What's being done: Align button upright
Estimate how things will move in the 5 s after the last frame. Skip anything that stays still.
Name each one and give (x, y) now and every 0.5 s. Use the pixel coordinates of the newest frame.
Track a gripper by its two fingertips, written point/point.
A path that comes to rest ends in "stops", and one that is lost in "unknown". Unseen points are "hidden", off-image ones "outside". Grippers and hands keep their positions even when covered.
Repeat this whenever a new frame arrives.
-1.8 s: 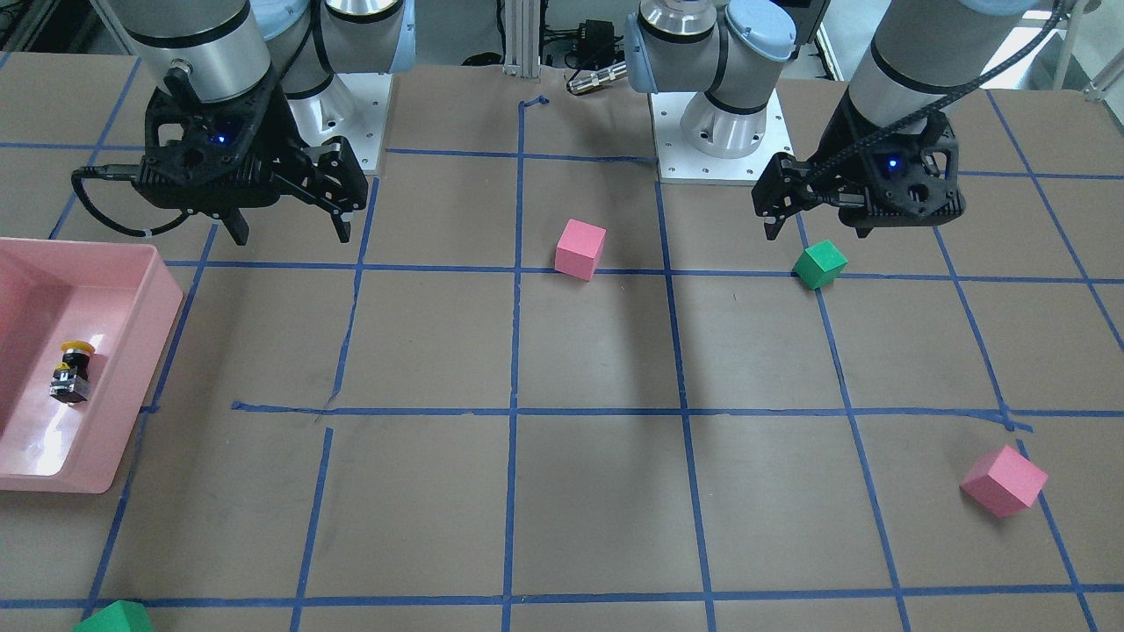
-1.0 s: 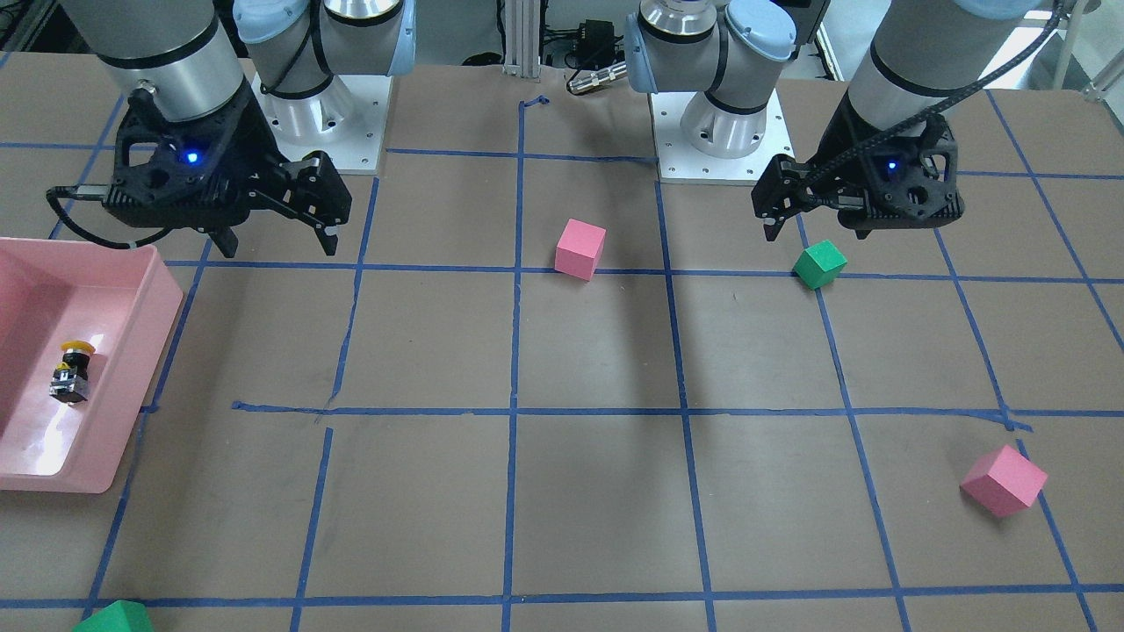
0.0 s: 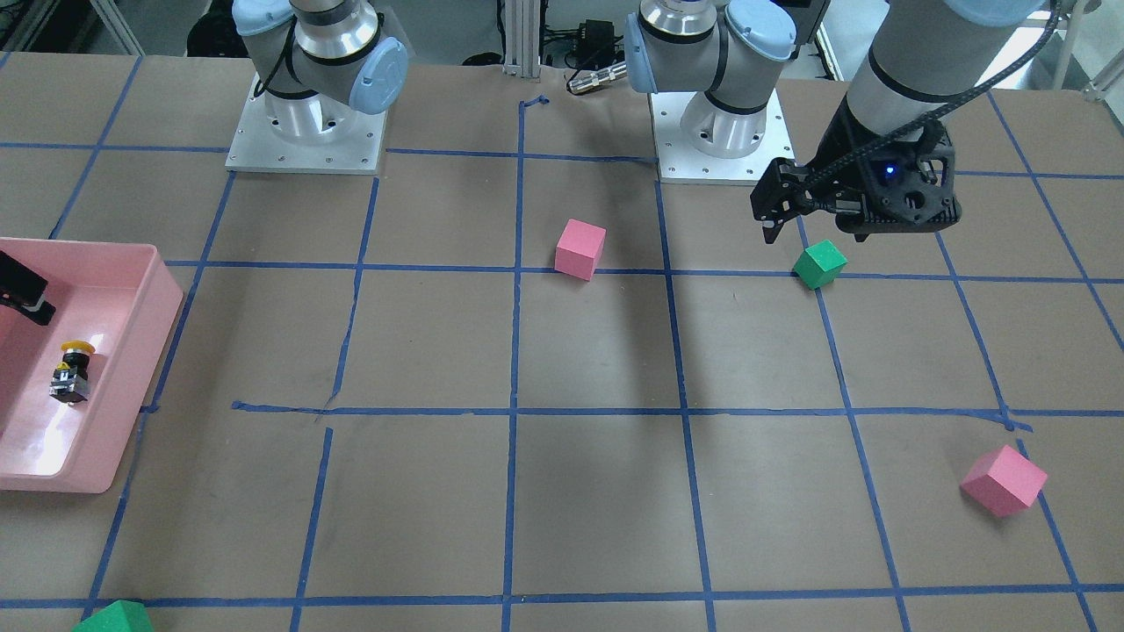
yellow-capped black push button: (72, 372) (72, 372) (72, 372) (72, 372) (72, 372) (72, 372) (72, 372) (72, 372) (72, 372) (48, 372) (24, 371)
robot's right gripper: (53, 316)/outside (40, 328)/outside (47, 329)/outside (55, 342)/outside (61, 355)/outside (68, 354)/outside (72, 357)/outside (84, 378)/(13, 394) (94, 377)/(25, 394) (84, 382)/(46, 391) (62, 382)/(36, 388)

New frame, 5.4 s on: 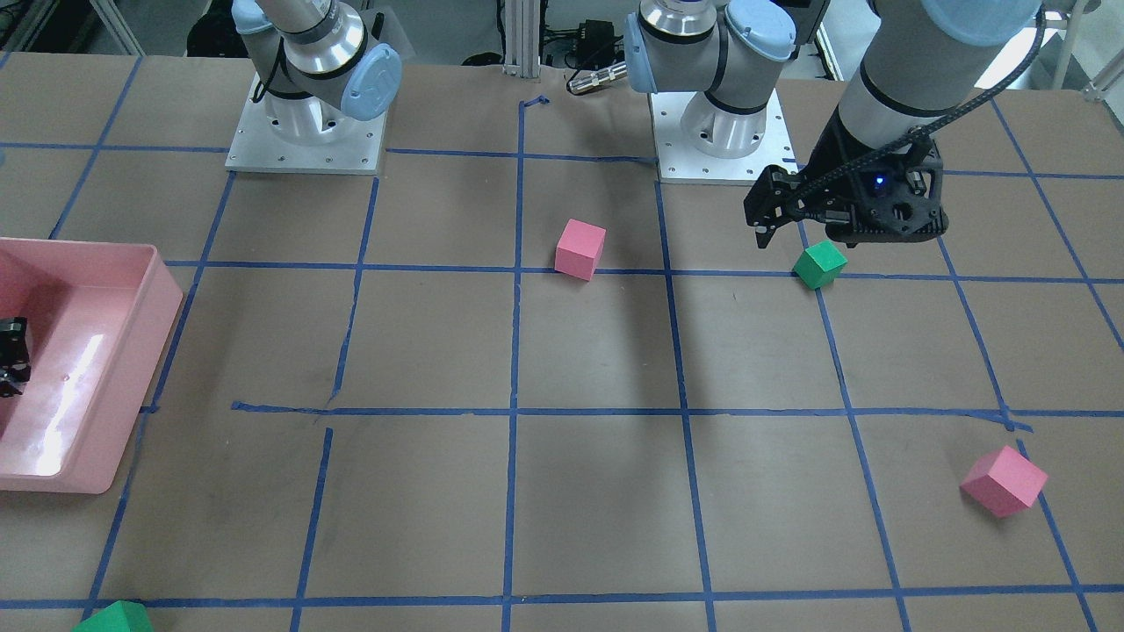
yellow-capped black push button: (5, 370) (51, 383) hidden hidden hidden hidden hidden hidden hidden (515, 390) (515, 390)
robot's right gripper: (26, 376)/outside (51, 380)/(17, 385) (302, 390)/(272, 391) (491, 398)/(465, 399) (520, 403)/(497, 404) (523, 404)/(500, 405) (528, 402)/(505, 403) (532, 397)/(496, 398) (530, 383)/(464, 390) (431, 332)/(353, 337) (388, 224)/(300, 227)

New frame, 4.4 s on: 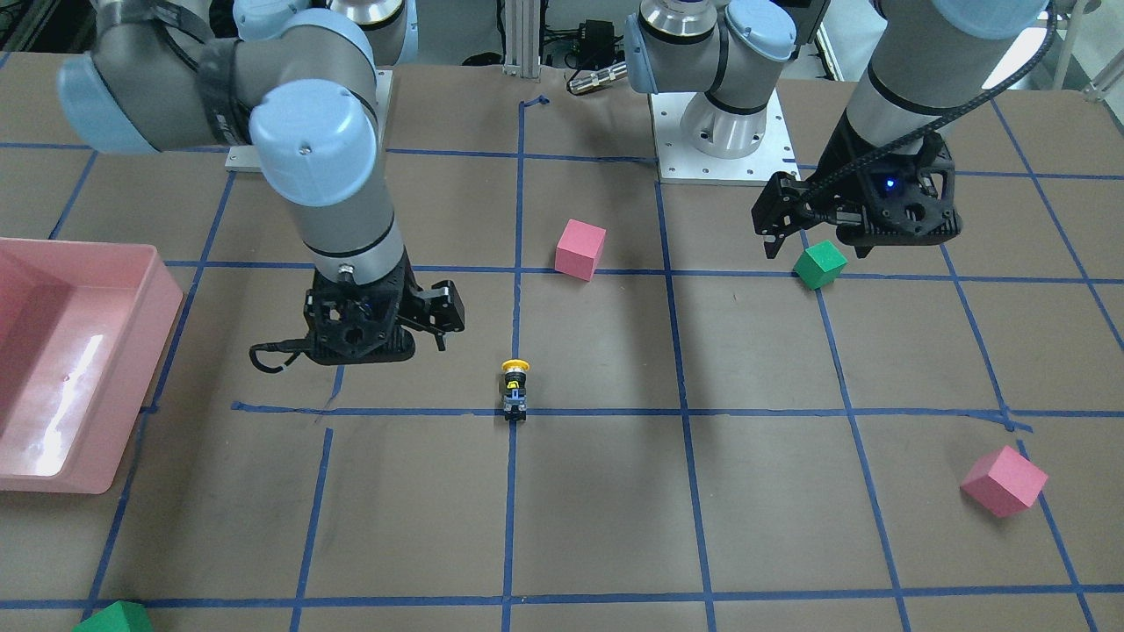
robot's left gripper: (853, 253)/(772, 254) (850, 251)/(769, 253) (826, 265)/(747, 266) (722, 295)/(650, 302) (633, 309)/(569, 319) (588, 336)/(526, 346) (566, 361)/(505, 372) (550, 379)/(494, 388) (532, 388)/(501, 393) (516, 385)/(496, 390) (502, 376)/(486, 387)
robot's right gripper: (446, 347)/(369, 352) (391, 237)/(304, 240) (381, 199)/(291, 201) (351, 256)/(259, 258) (333, 246)/(237, 251) stops

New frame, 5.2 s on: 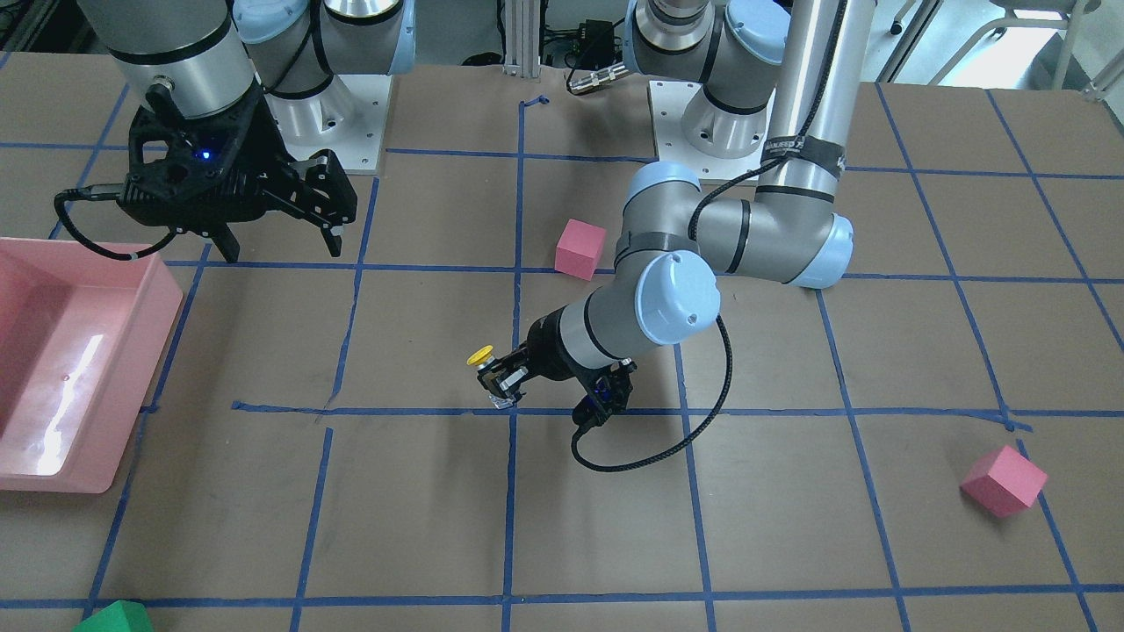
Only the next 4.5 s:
yellow-capped black push button: (492, 376) (496, 377) (500, 379) (507, 381) (516, 386) (525, 390) stops
robot's left gripper: (495, 369)/(481, 382) (494, 359)/(485, 374) (499, 368)/(492, 386) (508, 374)/(502, 392) (514, 369)/(507, 399) (536, 360)/(522, 416) (597, 383)/(584, 442) (748, 385)/(703, 424) (874, 308)/(801, 333) (865, 274)/(784, 284)

